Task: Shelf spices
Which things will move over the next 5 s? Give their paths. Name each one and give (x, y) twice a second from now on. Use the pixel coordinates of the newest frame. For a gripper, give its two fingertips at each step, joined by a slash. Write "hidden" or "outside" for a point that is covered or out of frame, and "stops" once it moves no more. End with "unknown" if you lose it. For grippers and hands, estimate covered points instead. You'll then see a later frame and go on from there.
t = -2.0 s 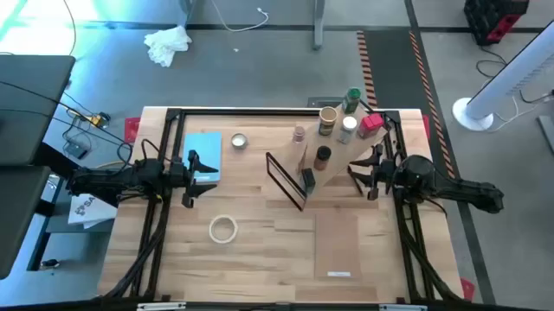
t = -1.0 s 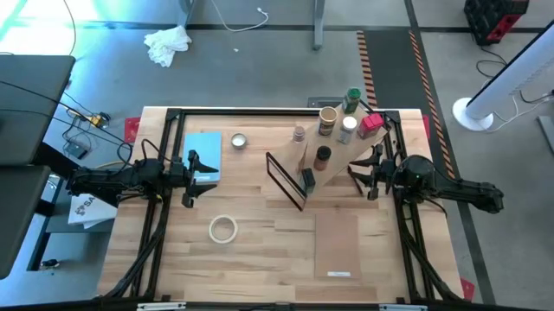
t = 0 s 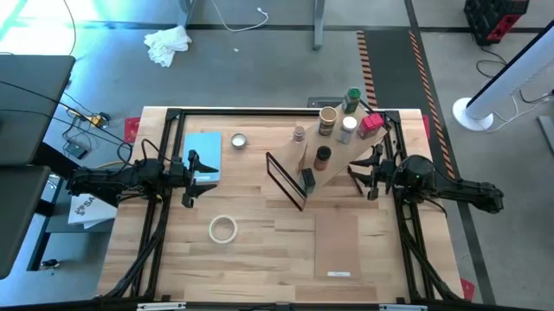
robot's left gripper: (219, 172)/(217, 186) (219, 172)/(217, 186) (219, 172)/(217, 186) (219, 172)/(217, 186) (219, 172)/(217, 186) (218, 172)/(217, 185) (202, 140)/(199, 148) (227, 132)/(230, 141) (246, 124)/(250, 134) stops
robot's right gripper: (347, 172)/(348, 163) (347, 172)/(348, 163) (349, 169)/(350, 161) (396, 143)/(394, 135) (377, 143)/(376, 135) (371, 112)/(372, 108) (374, 98)/(376, 94) (397, 111)/(400, 112) (402, 138)/(402, 138) (399, 132)/(399, 132) (391, 122)/(391, 122)

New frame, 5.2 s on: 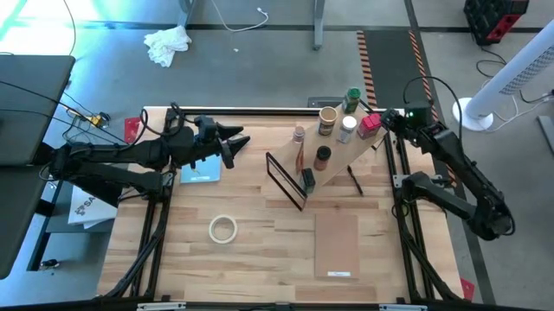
wooden shelf with black handles: (324, 155) (319, 157) (310, 161) (301, 165) (295, 169) (290, 171) (285, 173) (282, 172) (282, 172) stops
green-lid spice jar: (351, 101) (347, 103) (341, 107) (333, 114) (328, 121) (325, 127) (321, 131) (319, 135) (326, 142) (332, 147) (333, 148)
tan-lid spice jar: (327, 121) (322, 123) (314, 126) (303, 133) (296, 139) (290, 144) (284, 146) (282, 146) (286, 148) (291, 150) (293, 149)
white-lid spice jar: (347, 130) (341, 131) (334, 135) (323, 143) (315, 150) (308, 157) (302, 160) (298, 161) (300, 166) (303, 169) (304, 169)
red-lid spice container: (369, 126) (365, 129) (358, 133) (348, 142) (341, 151) (336, 159) (329, 162) (326, 166) (327, 175) (329, 181) (330, 181)
black-lid spice jar: (322, 158) (315, 161) (306, 164) (292, 170) (282, 175) (273, 180) (265, 181) (259, 180) stops
small clear shaker: (299, 135) (293, 136) (285, 139) (275, 143) (267, 147) (261, 150) (256, 151) (254, 150) (259, 147) (264, 147) (265, 146)
orange-brown packet: (299, 159) (293, 160) (283, 163) (269, 167) (259, 170) (250, 173) (243, 174) (238, 171) (237, 166) (241, 164) (242, 162)
dark rectangular spice box: (308, 181) (301, 183) (290, 186) (274, 192) (261, 196) (250, 199) (242, 200) (235, 197) (231, 191) (233, 187) (233, 186)
dark pen: (355, 181) (355, 181) (355, 181) (355, 181) (353, 183) (351, 186) (351, 188) (351, 190) (351, 193) stops
robot's left gripper: (244, 128)/(250, 137) (247, 150)/(251, 157) (244, 176)/(248, 183) (239, 192)/(242, 199) (226, 195)/(231, 202) (216, 174)/(224, 182) (211, 166)/(220, 173) (208, 159)/(218, 166) (210, 151)/(221, 158) (214, 145)/(224, 153) (212, 146)/(222, 155)
robot's right gripper: (390, 123)/(390, 123) (383, 126)/(383, 126) (375, 131)/(375, 131) (364, 143)/(364, 143) (357, 154)/(357, 154) (353, 161)/(353, 161) (347, 164)/(347, 164) (343, 170)/(343, 170) (343, 180)/(343, 180) (343, 192)/(343, 192) (347, 185)/(347, 185)

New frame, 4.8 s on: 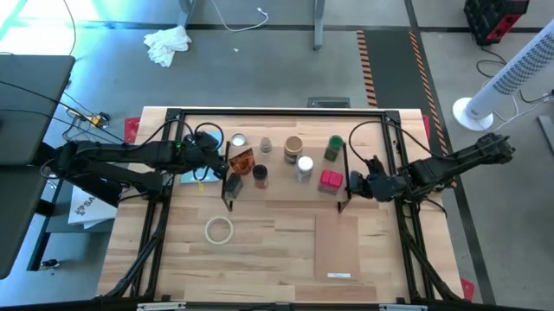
orange-brown packet: (242, 162) (241, 162) (241, 162) (241, 162) (238, 158) (229, 148) (216, 144) (195, 167) (200, 190) (204, 200) (207, 202)
robot's left gripper: (214, 148)/(224, 156) (211, 147)/(220, 155) (211, 140)/(219, 147) (228, 130)/(233, 141) (235, 149)/(240, 161) (241, 153)/(244, 158) (200, 142)/(200, 142) (189, 170)/(189, 170) (199, 182)/(199, 182) (201, 190)/(201, 190) (203, 186)/(203, 186)
robot's right gripper: (344, 188)/(344, 188) (354, 181)/(354, 181) (361, 172)/(361, 172) (362, 171)/(362, 171) stops

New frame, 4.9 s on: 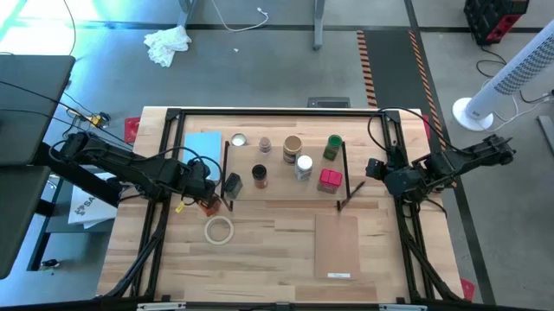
orange-brown packet: (209, 204) (203, 195) stops
robot's left gripper: (202, 189)/(203, 190) (198, 185)/(199, 185) (197, 185)/(200, 188) (200, 183)/(206, 188) (201, 166)/(208, 171) (217, 162)/(222, 168) (227, 178)/(231, 184) (227, 177)/(232, 184) (230, 178)/(236, 184) (224, 173)/(230, 179) (226, 171)/(233, 177)
robot's right gripper: (366, 169)/(366, 169) (366, 168)/(366, 168) (366, 168)/(366, 168) (366, 168)/(366, 168) (366, 168)/(366, 168) (351, 171)/(352, 171) (347, 171)/(352, 170) (361, 159)/(366, 156) (362, 157)/(367, 154) stops

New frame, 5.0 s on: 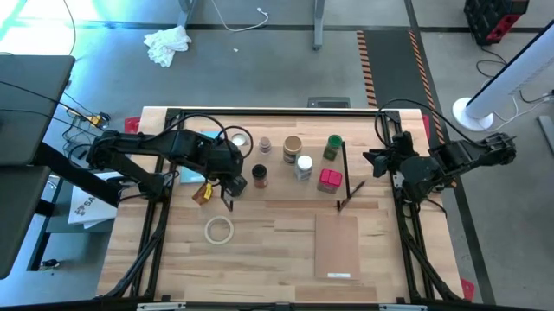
dark rectangular spice box: (235, 186) (237, 185) (238, 184) (238, 184) (238, 184) (239, 184) (243, 187) (243, 190) (221, 189) (198, 208) (193, 228)
robot's left gripper: (226, 171)/(233, 177) (231, 173)/(238, 178) (232, 171)/(239, 176) (233, 174)/(240, 182) (233, 170)/(243, 181) (234, 171)/(244, 183) (235, 174)/(246, 185) (236, 179)/(245, 189) (218, 171)/(222, 176) (197, 201)/(197, 208) (190, 227)/(191, 233)
robot's right gripper: (362, 154)/(368, 151) (362, 154)/(368, 151) (363, 152)/(369, 149) (364, 152)/(370, 149) (364, 152)/(370, 149) (364, 152)/(371, 149) (365, 151)/(371, 148) (365, 151)/(371, 148) (364, 150)/(370, 147) (348, 156)/(351, 152) (324, 175)/(328, 171)

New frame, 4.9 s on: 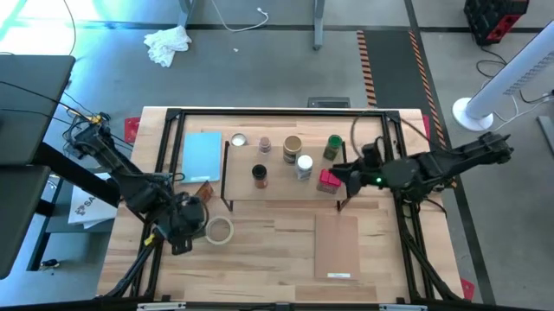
dark rectangular spice box: (194, 227) (188, 230) (187, 231) (185, 227) (182, 224) stops
robot's left gripper: (195, 226)/(195, 233) (184, 220)/(188, 224) (182, 217)/(194, 227) (181, 203)/(195, 214) (182, 201)/(197, 210) (185, 200)/(201, 208) (190, 198)/(205, 206) (194, 195)/(208, 204) stops
robot's right gripper: (328, 171)/(332, 167) (317, 187)/(321, 182) (317, 187)/(320, 182) (321, 183)/(324, 175) (320, 184)/(324, 168) (326, 183)/(331, 167) (326, 187)/(329, 171) (328, 181)/(331, 166) (326, 178)/(329, 163) (335, 174)/(339, 161) (327, 184)/(329, 169)

